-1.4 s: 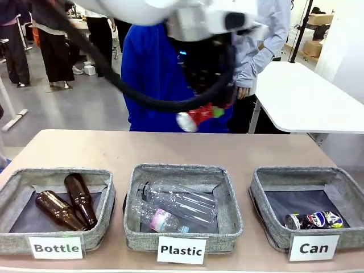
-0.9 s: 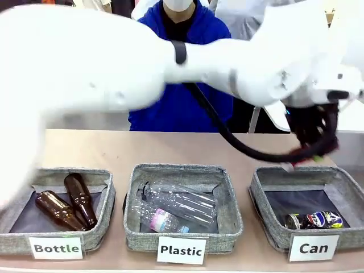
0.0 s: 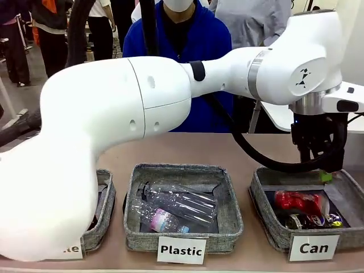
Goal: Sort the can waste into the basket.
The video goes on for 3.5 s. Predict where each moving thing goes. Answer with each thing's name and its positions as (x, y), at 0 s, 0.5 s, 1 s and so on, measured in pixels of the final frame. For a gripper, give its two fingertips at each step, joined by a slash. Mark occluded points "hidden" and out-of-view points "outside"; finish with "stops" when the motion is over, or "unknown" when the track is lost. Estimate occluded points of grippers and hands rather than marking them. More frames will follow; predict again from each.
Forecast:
crushed red can: (300, 202) (307, 197) stops
robot's left gripper: (325, 180)/(308, 164) (319, 174)/(298, 153) (290, 134)/(271, 118) (240, 143)/(221, 128) (192, 134)/(169, 126) (118, 88)/(102, 114) (79, 105)/(81, 138) (77, 112)/(81, 144)
robot's right gripper: outside outside outside (328, 118)/(334, 104) (307, 124)/(316, 108) (273, 123)/(277, 94) (288, 114)/(293, 82) (286, 115)/(291, 83)

